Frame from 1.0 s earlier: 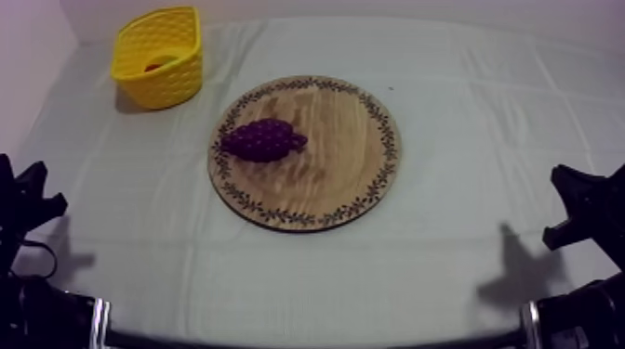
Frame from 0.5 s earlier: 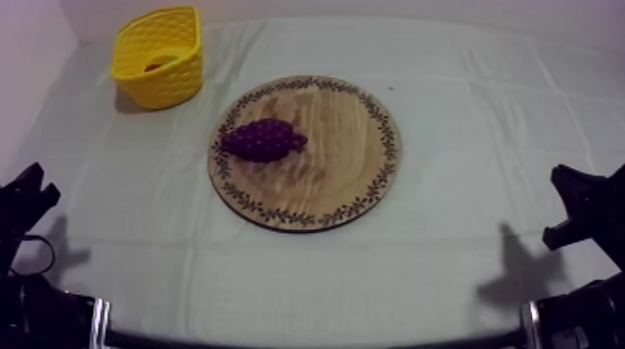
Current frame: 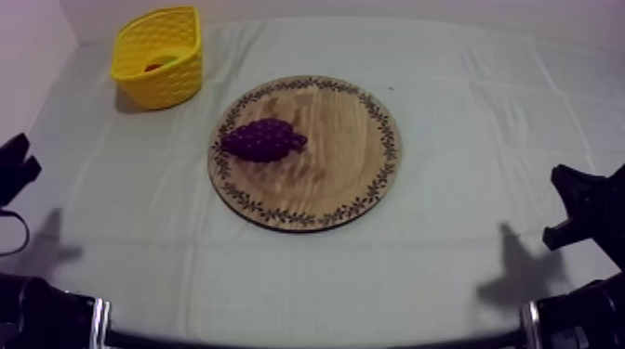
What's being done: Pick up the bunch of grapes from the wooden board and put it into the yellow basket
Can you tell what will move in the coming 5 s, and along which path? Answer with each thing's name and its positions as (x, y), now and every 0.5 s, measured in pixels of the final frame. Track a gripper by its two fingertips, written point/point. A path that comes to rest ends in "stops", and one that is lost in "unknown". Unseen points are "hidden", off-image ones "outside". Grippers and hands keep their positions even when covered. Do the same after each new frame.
robot's left gripper: (28, 142)/(28, 142) (21, 56)/(21, 56) outside outside (220, 52)/(220, 52) (219, 56)/(235, 74) (196, 63)/(231, 113) (216, 101)/(243, 153) (240, 112)/(266, 161) (251, 119)/(274, 164) (253, 121)/(269, 155)

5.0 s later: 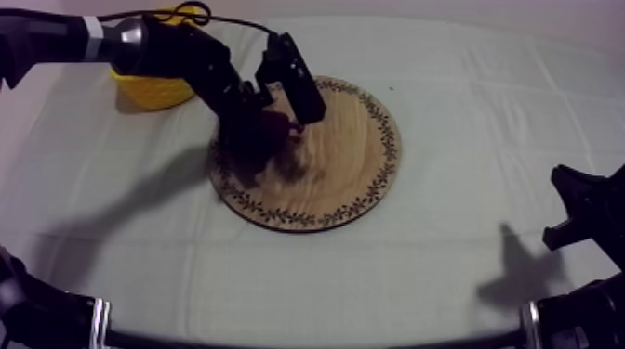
purple bunch of grapes: (260, 133) (245, 118) (208, 93) (163, 28) (131, 1) (149, 26) (150, 26) (148, 38) (145, 49) (144, 56) (144, 56)
robot's left gripper: (253, 121)/(269, 155) (236, 109)/(252, 143) (194, 86)/(215, 120) (162, 6)/(197, 19) outside (141, 31)/(175, 31) (142, 32)/(176, 32) (129, 28)/(180, 24) (101, 10)/(128, 6) (52, 19)/(56, 18) (32, 99)/(32, 99)

